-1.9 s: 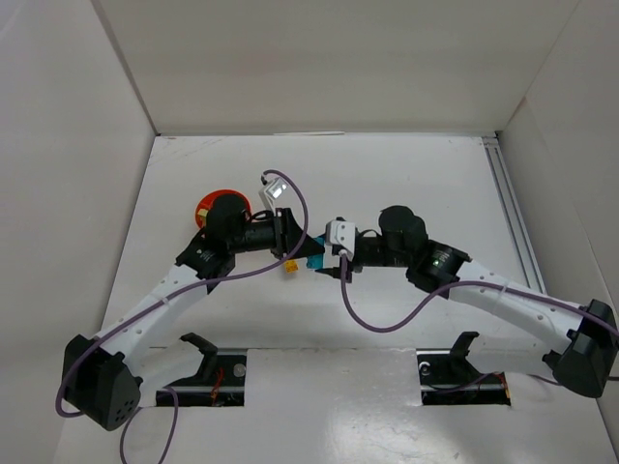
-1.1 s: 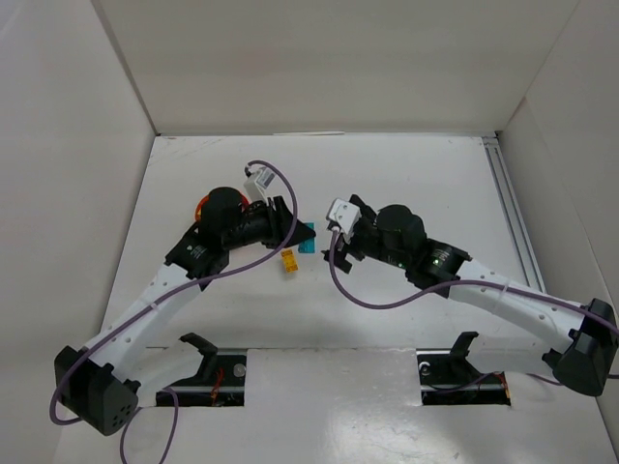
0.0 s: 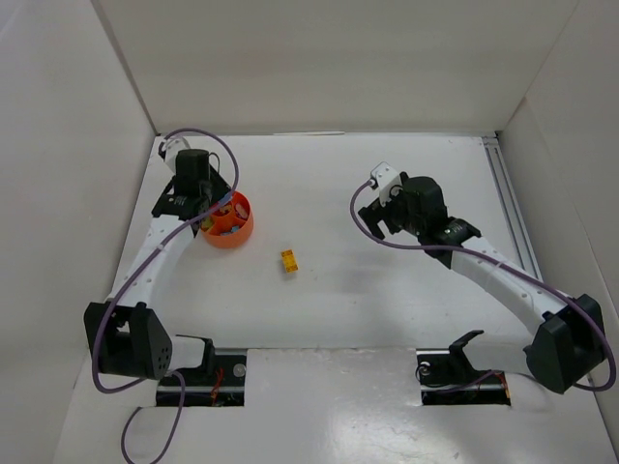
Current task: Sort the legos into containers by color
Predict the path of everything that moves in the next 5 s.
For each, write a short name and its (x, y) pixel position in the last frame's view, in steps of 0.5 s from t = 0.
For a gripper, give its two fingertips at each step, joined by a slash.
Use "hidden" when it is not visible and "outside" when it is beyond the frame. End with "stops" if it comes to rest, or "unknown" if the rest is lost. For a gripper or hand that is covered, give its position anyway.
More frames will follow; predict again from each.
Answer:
teal lego brick: (223, 197) (221, 195) (205, 201) (199, 213) (206, 219) (238, 225) (249, 233) (244, 236) (243, 237) stops
robot's left gripper: (212, 190)/(221, 184) (211, 186)/(219, 180) (194, 193)/(203, 186) (185, 209)/(193, 201) (196, 211)/(205, 204) (245, 215)/(255, 211) (243, 226)/(252, 222) (238, 228)/(247, 223) (235, 228)/(245, 223) (233, 228)/(242, 222) (231, 221)/(241, 216)
robot's right gripper: (366, 221)/(392, 198) (367, 221)/(393, 197) (369, 220)/(394, 197) (367, 224)/(391, 201) (367, 224)/(391, 201) (370, 230)/(395, 207) stops

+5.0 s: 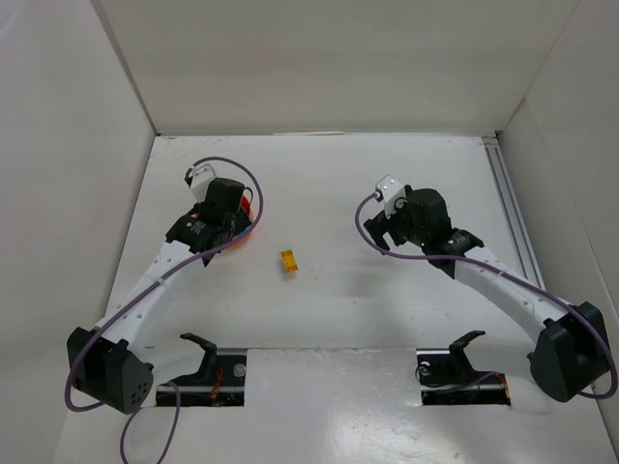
teal lego brick: (240, 233) hidden hidden hidden hidden hidden hidden hidden (224, 233) hidden hidden
robot's left gripper: (231, 222)/(241, 217) (222, 208)/(231, 202) (214, 218)/(221, 211) (213, 221)/(220, 213) (220, 224)/(225, 215) (216, 233)/(222, 225) (210, 238)/(228, 213) (204, 222)/(225, 190) (247, 187)/(279, 173) (214, 219)/(245, 202) (207, 239)/(239, 221)
robot's right gripper: (371, 234)/(396, 211) (373, 233)/(398, 210) (374, 233)/(399, 211) (374, 236)/(399, 214) (376, 235)/(400, 214) (375, 238)/(399, 217) (374, 238)/(397, 217) (372, 240)/(395, 218) (358, 248)/(381, 225) (292, 267)/(319, 251) (279, 266)/(302, 256)

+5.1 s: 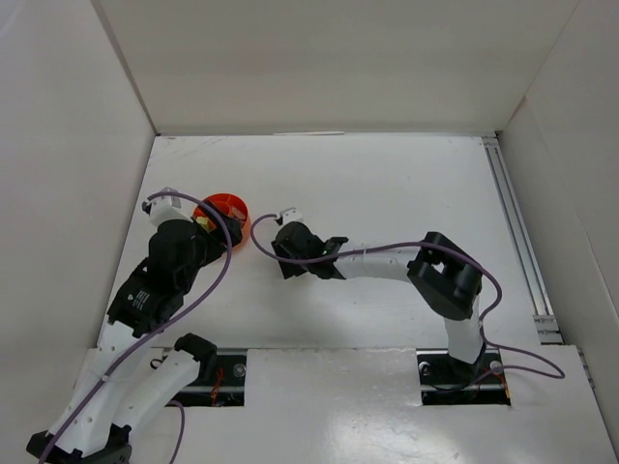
yellow lego brick: hidden (294, 248) (312, 234) (318, 232) (318, 230) (317, 232) (325, 228) (353, 212) (374, 220) (385, 222) (386, 223)
light purple lego brick: hidden (294, 257) (308, 244) (313, 243) (313, 242) (310, 243) (306, 240) (295, 235) hidden hidden hidden
robot's left gripper: (206, 240)/(238, 221) (227, 236)/(259, 224) (284, 230)/(305, 238) (301, 231)/(312, 244) (308, 238)/(315, 248) (312, 241)/(316, 249) (311, 242)/(315, 248) (277, 223)/(285, 223) (228, 207)/(237, 202) (225, 205)/(234, 200) (223, 205)/(233, 200)
robot's right gripper: (284, 266)/(298, 259) (295, 256)/(304, 250) (311, 244)/(311, 238) (320, 244)/(317, 236) (319, 241)/(316, 234) (316, 246)/(313, 238) (317, 244)/(314, 236) (350, 220)/(351, 213) (375, 229)/(384, 224) (384, 232)/(394, 226) (385, 231)/(395, 225)

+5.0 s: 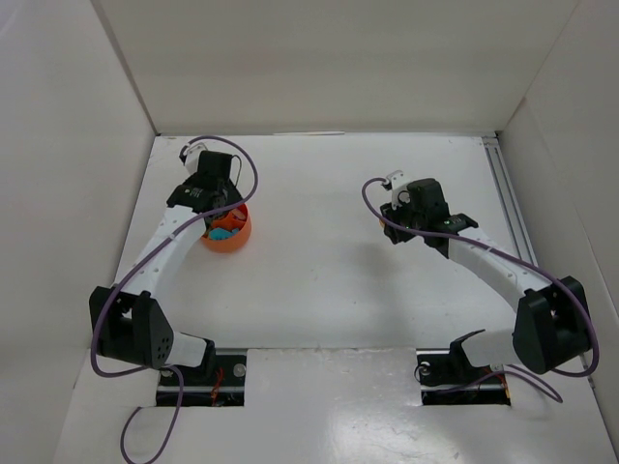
yellow lego brick: (386, 223) hidden hidden (386, 224) (386, 224) (386, 224) (350, 236) (349, 241) (352, 231) (339, 222) (309, 211)
robot's left gripper: (223, 205)/(233, 200) (225, 204)/(234, 199) (234, 201)/(243, 197) (234, 201)/(243, 197) (231, 205)/(246, 198) (232, 200)/(249, 193) (313, 207)/(336, 216) (349, 229)/(353, 233) (347, 228)/(354, 234) (339, 223)/(343, 225) (261, 195)/(268, 193)
robot's right gripper: (385, 231)/(395, 225) (387, 230)/(397, 224) (386, 231)/(396, 225) (385, 233)/(395, 227) (385, 233)/(395, 227) (384, 233)/(394, 226) (347, 243)/(349, 230) (342, 249)/(344, 235) (346, 238)/(351, 225) (346, 236)/(360, 212) (361, 227)/(385, 200)

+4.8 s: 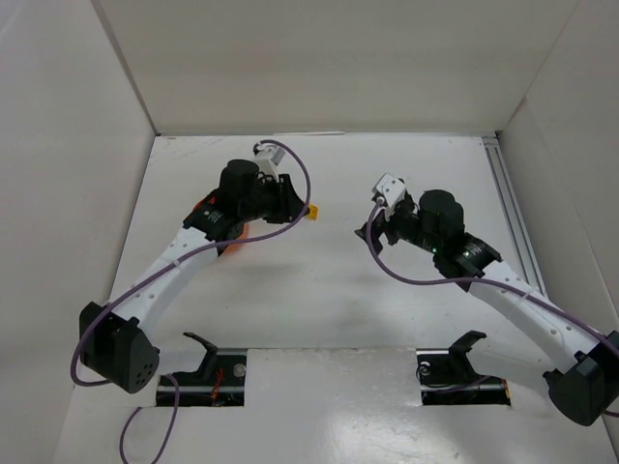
teal lego brick: hidden (218, 234) (214, 230) (210, 227) (208, 226) (210, 231) (213, 235) (214, 235) (215, 237) (210, 237) (207, 236)
yellow lego brick: (309, 211) hidden hidden hidden hidden hidden hidden hidden hidden (217, 204) (223, 205)
robot's left gripper: (300, 208)/(307, 208) (194, 197)/(200, 192) (190, 192)/(197, 189) (193, 191)/(200, 189) (196, 195)/(203, 193) (198, 198)/(205, 196) (197, 202)/(204, 199) (194, 204)/(201, 202) (196, 207)/(207, 203) (180, 211)/(212, 196) (177, 187)/(209, 166)
robot's right gripper: (355, 230)/(376, 201) (367, 230)/(392, 207) (366, 231)/(390, 207) (366, 233)/(389, 209) (367, 234)/(389, 210) (367, 236)/(389, 212) (365, 239)/(386, 216) (364, 240)/(384, 217) (364, 240)/(384, 217) (365, 238)/(386, 214) (382, 222)/(410, 205)

